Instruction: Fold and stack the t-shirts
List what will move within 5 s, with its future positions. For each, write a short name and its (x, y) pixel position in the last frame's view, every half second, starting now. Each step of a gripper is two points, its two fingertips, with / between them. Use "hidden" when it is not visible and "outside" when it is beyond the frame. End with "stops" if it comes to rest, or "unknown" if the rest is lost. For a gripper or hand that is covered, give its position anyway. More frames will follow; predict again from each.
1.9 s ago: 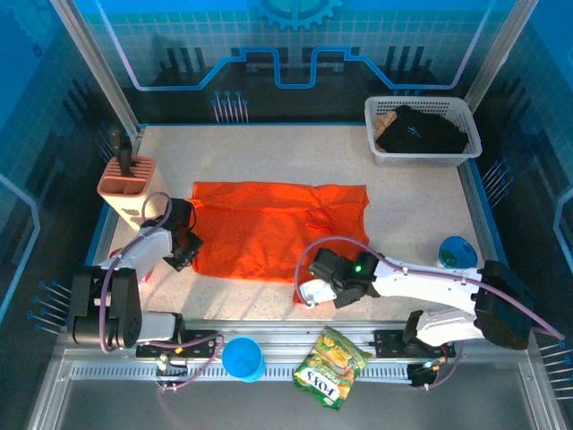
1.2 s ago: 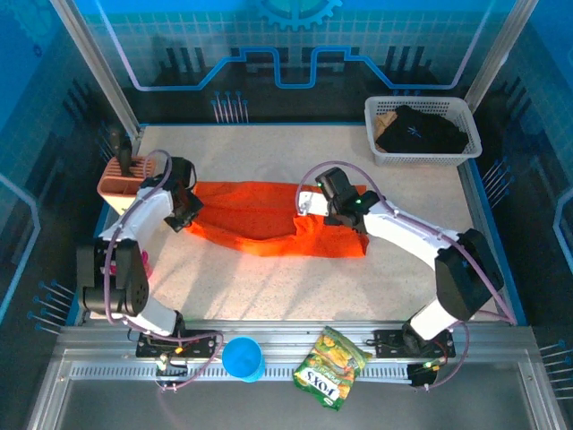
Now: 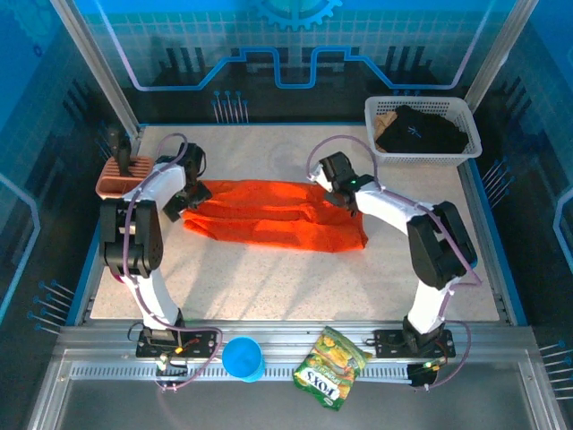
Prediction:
orange t-shirt: (278, 215) (278, 215) (278, 216) (271, 209) (263, 203) (261, 196) (261, 196) (258, 197) (275, 200) (307, 195) (318, 192)
robot's left gripper: (177, 216)/(199, 202) (207, 192)/(219, 186) (228, 192)/(233, 190) (222, 205)/(226, 203) (215, 232)/(223, 228) (215, 216)/(228, 210) (200, 216)/(211, 212) (196, 230)/(207, 227) (215, 245)/(225, 242) (269, 258)/(279, 253) (286, 230)/(298, 225)
robot's right gripper: (337, 193)/(346, 179) (347, 225)/(355, 225) (343, 243)/(346, 244) (346, 231)/(348, 232) (338, 183)/(341, 184) (334, 175)/(337, 176) (310, 188)/(313, 189) (286, 205)/(288, 205) (302, 197)/(303, 197) (340, 173)/(340, 173) (335, 178)/(346, 176)

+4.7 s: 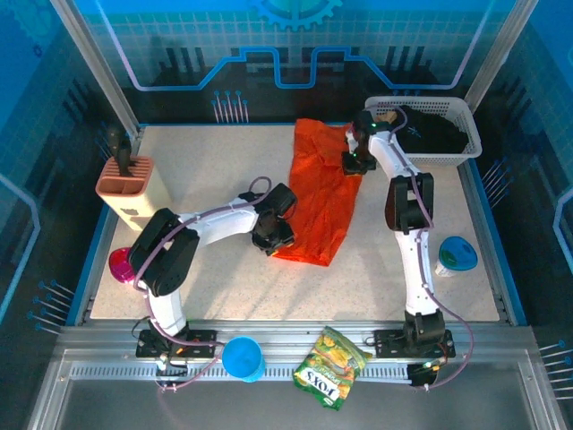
orange t-shirt: (318, 192) (318, 192) (319, 192) (319, 192) (318, 193) (318, 193) (317, 202) (316, 211) (314, 215) (311, 219) (308, 222)
robot's left gripper: (277, 250)/(287, 245) (279, 231)/(291, 227) (265, 243)/(277, 239) (265, 244)/(271, 242) (266, 244)/(267, 244) (266, 244)/(267, 244) (266, 248)/(266, 248) (273, 257)/(273, 257) (255, 282)/(263, 279) (250, 226)/(283, 224) (256, 178)/(277, 205)
robot's right gripper: (346, 175)/(349, 175) (335, 198)/(347, 196) (322, 243)/(335, 245) (316, 250)/(321, 251) (311, 244)/(311, 244) (290, 244)/(292, 244) (288, 255)/(292, 256) (287, 266)/(292, 266) (294, 245)/(305, 241) (327, 273)/(332, 256) (324, 312)/(322, 294)

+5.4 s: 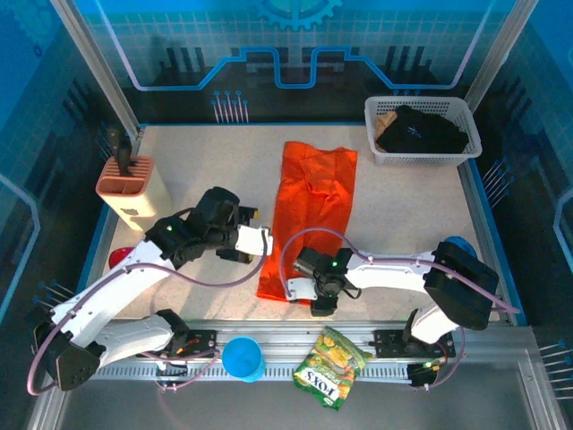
orange t-shirt: (308, 222) (308, 222) (308, 222) (308, 222) (308, 222) (306, 221) (308, 209) (310, 197) (311, 193) stops
robot's left gripper: (257, 220)/(253, 249) (262, 285)/(249, 303) (273, 289)/(265, 301) (270, 283)/(260, 300) (267, 288)/(256, 304) (264, 293)/(264, 293) (279, 257)/(279, 257) (288, 202)/(288, 202) (291, 194)/(291, 194) (292, 172)/(295, 191) (275, 154)/(284, 176)
robot's right gripper: (317, 309)/(316, 294) (316, 297)/(316, 294) (316, 296)/(316, 295) (316, 295)/(316, 295) (316, 295)/(316, 295) (318, 293)/(318, 293) (321, 267)/(321, 266) (331, 214)/(331, 213) (332, 200)/(332, 200) (328, 195)/(336, 185) (340, 200)/(352, 182)

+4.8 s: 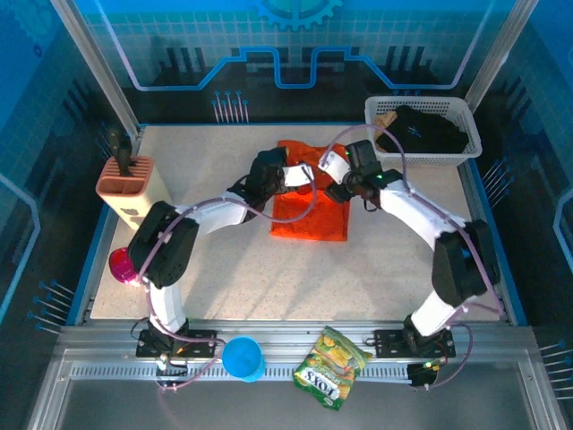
robot's left gripper: (287, 153)/(294, 175) (277, 196)/(278, 217) (280, 229)/(273, 248) (285, 223)/(277, 242) (281, 225)/(273, 242) (279, 229)/(272, 241) (277, 226)/(277, 227) (274, 235)/(274, 235) (275, 248)/(275, 248) (285, 184)/(285, 184) (287, 173)/(287, 173)
robot's right gripper: (329, 189)/(341, 174) (345, 229)/(350, 208) (339, 253)/(340, 233) (334, 246)/(335, 226) (334, 245)/(335, 228) (334, 245)/(334, 233) (333, 234)/(333, 233) (331, 242)/(331, 242) (332, 259)/(332, 258) (342, 201)/(342, 200) (342, 187)/(343, 187)

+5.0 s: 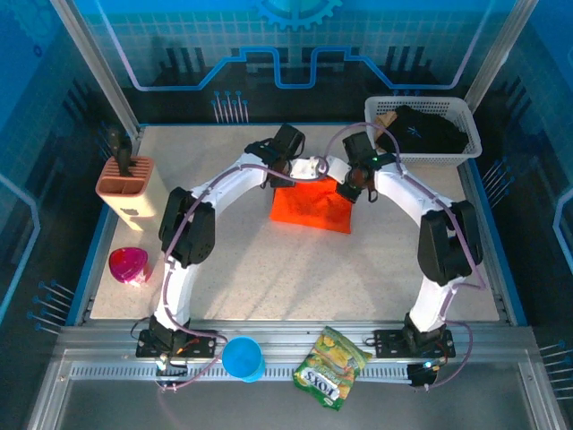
orange t-shirt: (313, 199) (314, 197) (315, 195) (315, 195) (315, 195) (315, 195) (312, 189) (310, 156) (307, 148) stops
robot's left gripper: (287, 173)/(287, 173) (288, 175)/(288, 180) (283, 150)/(292, 177) (213, 109)/(251, 121) (256, 198)/(285, 196) (270, 213)/(288, 211) (277, 207)/(284, 207) (268, 168)/(274, 167) (263, 160)/(275, 160) (247, 112)/(277, 112) (198, 159)/(232, 159)
robot's right gripper: (342, 187)/(342, 187) (340, 190)/(343, 184) (344, 167)/(359, 154) (368, 155)/(400, 147) (342, 206)/(362, 207) (338, 213)/(352, 214) (338, 201)/(341, 202) (336, 171)/(339, 171) (326, 161)/(338, 164) (330, 136)/(357, 140) (352, 183)/(383, 179)

